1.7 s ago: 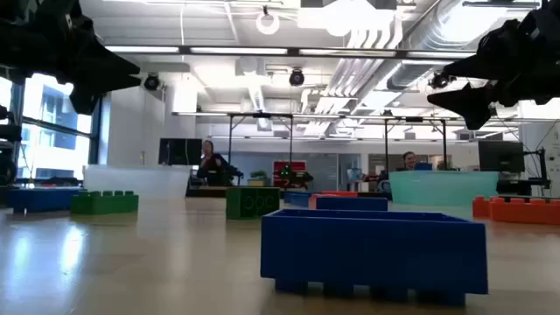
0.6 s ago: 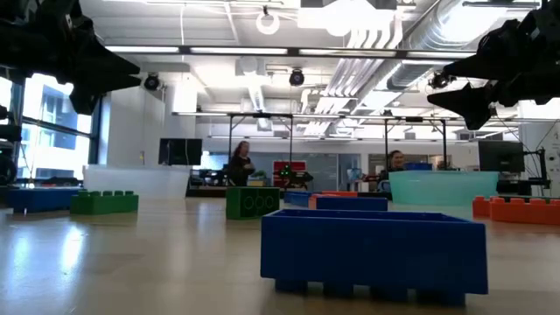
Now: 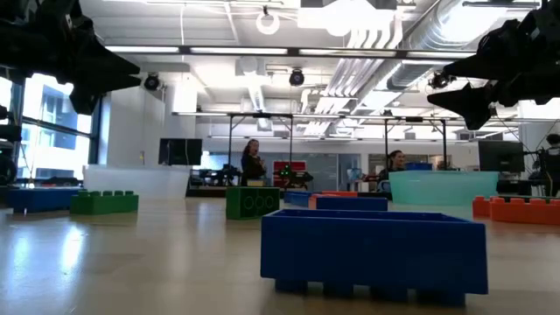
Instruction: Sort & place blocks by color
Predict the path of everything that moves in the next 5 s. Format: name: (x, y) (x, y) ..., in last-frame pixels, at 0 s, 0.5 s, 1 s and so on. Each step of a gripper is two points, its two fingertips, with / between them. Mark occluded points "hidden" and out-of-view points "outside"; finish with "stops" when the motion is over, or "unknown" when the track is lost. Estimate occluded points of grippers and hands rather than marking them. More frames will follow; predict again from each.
robot's left gripper: (141, 82)/(140, 73) (141, 82)/(140, 73) (141, 82)/(140, 73) (141, 82)/(140, 73) (145, 49)/(143, 37) outside outside (147, 14)/outside (149, 66)/(163, 53) (113, 132)/(128, 129) (107, 170)/(126, 170)

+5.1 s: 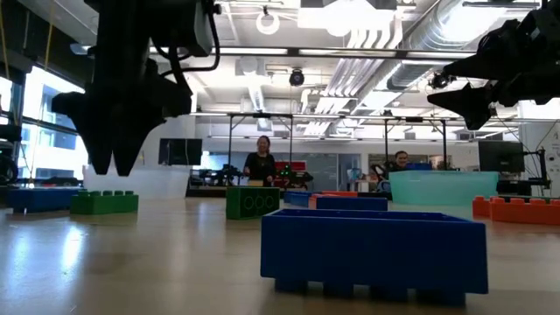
green toy brick: (104, 203) (103, 203) (109, 197) (148, 140) (163, 99) (153, 117) (145, 144) (138, 164) (134, 181) (130, 192) (130, 192)
robot's left gripper: (103, 174)/(122, 175) (100, 198)/(119, 203) (102, 205)/(112, 209) (151, 146)/(161, 143) (165, 87)/(174, 85) (151, 118)/(158, 119) (142, 151)/(149, 153) (139, 166)/(145, 171) (139, 165)/(146, 171) (173, 134)/(183, 134) (190, 99)/(204, 94)

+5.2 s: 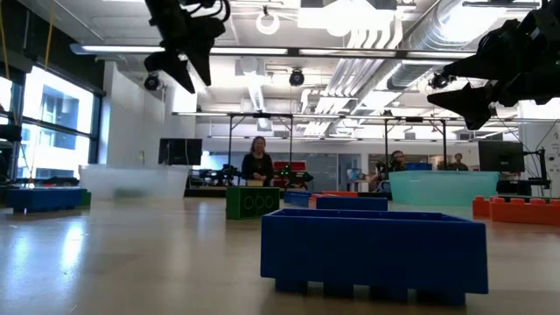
blue toy brick: (303, 199) (303, 199) (303, 199) (303, 199) (303, 199) (303, 199) (303, 199) (303, 199) (304, 199) (307, 196) (335, 141)
robot's left gripper: (194, 93)/(208, 85) (204, 79)/(219, 68) (194, 51)/(206, 36) (184, 42)/(196, 28) (182, 43)/(192, 33) (181, 44)/(190, 36) stops
robot's right gripper: (442, 75)/(428, 101) (431, 59)/(424, 90) (444, 5)/(431, 41) outside/(414, 24) (361, 6)/(370, 33) (319, 69)/(338, 90) (292, 134)/(317, 146) (292, 176)/(319, 182) (298, 206)/(324, 207) (315, 201)/(325, 201) (338, 145)/(347, 145)

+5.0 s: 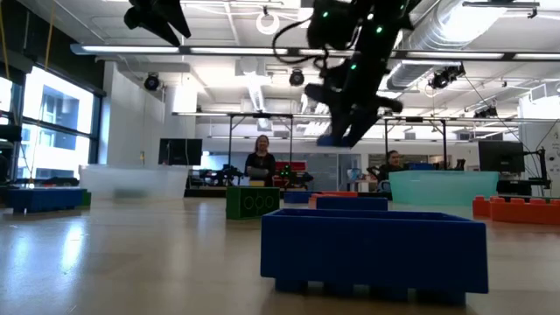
blue toy brick: (335, 141) (403, 105) (430, 143) (437, 174) (438, 192) (438, 199) stops
robot's right gripper: (338, 145)/(347, 145) (406, 111)/(416, 108) (435, 147)/(443, 143) (438, 172)/(447, 170) (435, 173)/(455, 170) (418, 138)/(440, 142) (418, 111)/(436, 123) (447, 96)/(463, 114) (490, 123)/(505, 136) (528, 176)/(541, 177) (542, 205)/(554, 196)

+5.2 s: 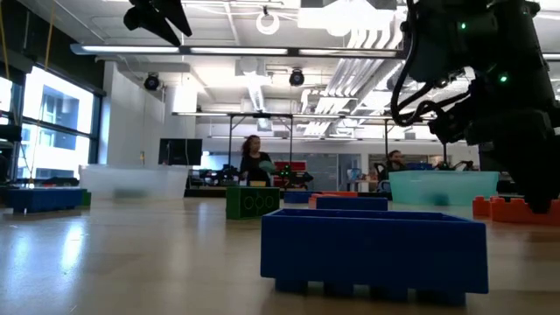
red toy brick: (528, 211) (524, 211) (455, 156) (371, 87) (303, 31) hidden hidden hidden hidden hidden hidden
robot's left gripper: (179, 46)/(189, 37) (179, 46)/(189, 37) (181, 45)/(190, 35) (193, 35)/(200, 22) (201, 25)/(206, 8) (220, 5)/outside outside outside outside outside outside
robot's right gripper: (544, 214)/(555, 202) (551, 229)/(558, 218) (483, 189)/(488, 187) (351, 104)/(358, 106) (301, 26)/(307, 31) outside outside outside outside outside outside

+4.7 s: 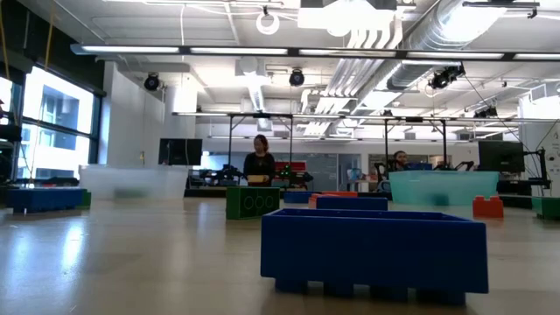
robot's left gripper: outside outside outside outside outside outside outside outside outside outside (26, 36)/outside
robot's right gripper: outside outside outside outside/(278, 6) outside/(279, 8) outside/(281, 10) (279, 3)/(290, 21) (297, 16)/(307, 33) (302, 19)/(311, 35) (313, 25)/(321, 40) (318, 13)/(327, 33)

